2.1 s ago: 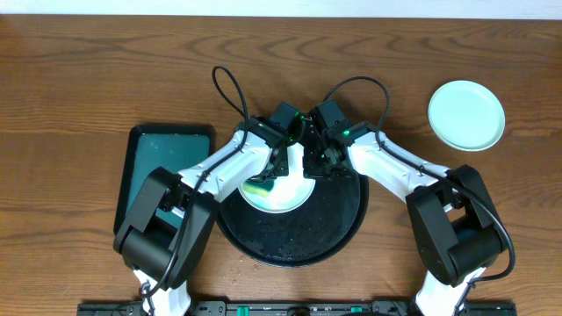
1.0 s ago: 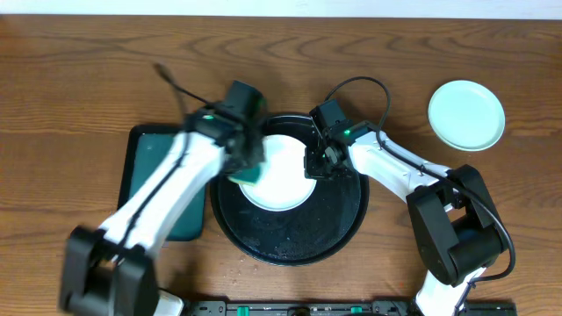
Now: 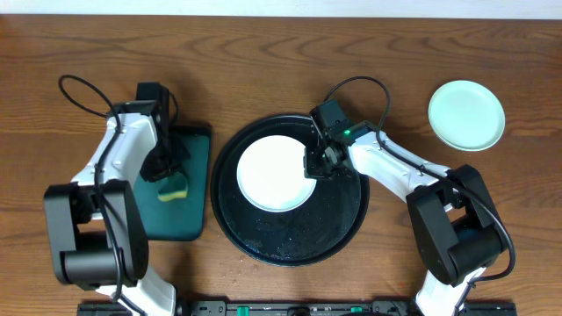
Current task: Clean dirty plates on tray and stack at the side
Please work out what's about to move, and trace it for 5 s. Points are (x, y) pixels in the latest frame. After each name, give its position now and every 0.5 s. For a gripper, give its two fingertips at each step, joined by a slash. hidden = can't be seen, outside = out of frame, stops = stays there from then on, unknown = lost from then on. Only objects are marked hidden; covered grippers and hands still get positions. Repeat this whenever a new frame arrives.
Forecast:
white plate: (277, 173) (282, 172) (288, 171) (296, 169) (305, 164) (310, 165) (286, 158) (246, 138) (198, 120) (159, 141) (156, 132)
left gripper: (162, 177)/(180, 174) (153, 179)/(184, 167) (149, 182)/(182, 163) (148, 183)/(182, 162) (148, 183)/(182, 162) (144, 182)/(180, 159) (116, 194)/(152, 159) (76, 213)/(110, 164) (72, 219)/(107, 166) stops
right gripper: (306, 162)/(312, 166) (315, 163)/(322, 166) (326, 164)/(332, 167) (335, 163)/(341, 166) (343, 161)/(349, 164) (344, 163)/(350, 165) (320, 150)/(327, 153) (287, 123)/(293, 126) (236, 102)/(242, 104) (178, 133)/(184, 129) (166, 111)/(169, 114)

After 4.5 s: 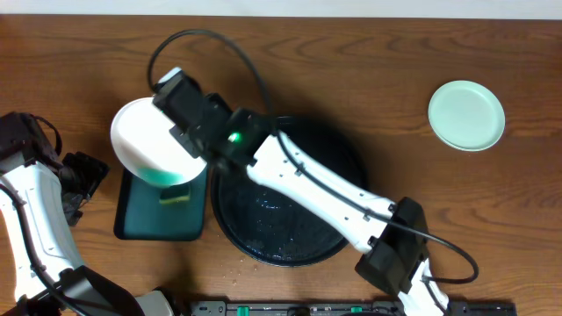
white plate: (159, 141) (156, 132) (155, 122) (161, 120) (176, 158) (247, 107) (367, 86) (449, 102) (473, 123) (475, 124) (471, 119)
left gripper: (73, 220)/(108, 168) (73, 220)/(108, 168) (73, 220)/(108, 168) (73, 220)/(108, 168) (74, 221)/(109, 168) (85, 213)/(119, 164) (117, 196)/(155, 156) (140, 186)/(187, 153) stops
right gripper: (178, 133)/(184, 129) (166, 111)/(169, 114) (157, 94)/(158, 102) (160, 99)/(161, 105) (177, 140)/(182, 138) (280, 93)/(286, 95) (408, 79)/(413, 82) (487, 105)/(492, 109) (505, 132)/(509, 137) (494, 130)/(501, 136) (475, 119)/(486, 129)

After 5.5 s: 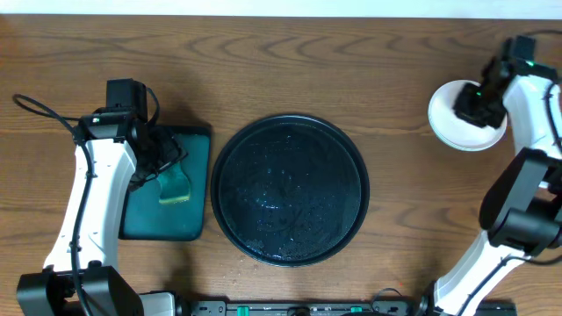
left gripper: (137, 188)/(185, 154) (139, 183)/(183, 156) (116, 171)/(159, 187) (97, 198)/(140, 183) (97, 198)/(140, 183) (110, 190)/(156, 182) (125, 181)/(175, 179) (137, 175)/(184, 177) (148, 169)/(194, 174) (154, 170)/(198, 174) (154, 177)/(196, 177)
right gripper: (457, 109)/(472, 122) (411, 88)/(423, 98) (407, 99)/(407, 118) stops

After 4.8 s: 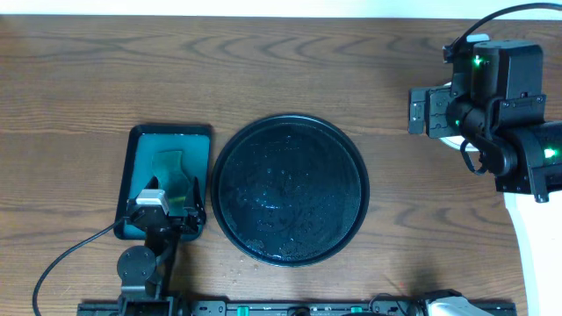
right gripper: (409, 101)/(409, 121) (409, 101)/(409, 121) (409, 101)/(409, 121) (434, 111)/(466, 114) (479, 156)/(543, 146) (475, 192)/(552, 192) (443, 181)/(508, 180) (410, 170)/(463, 167) (403, 175)/(453, 173) (399, 178)/(448, 177) (399, 178)/(448, 177)

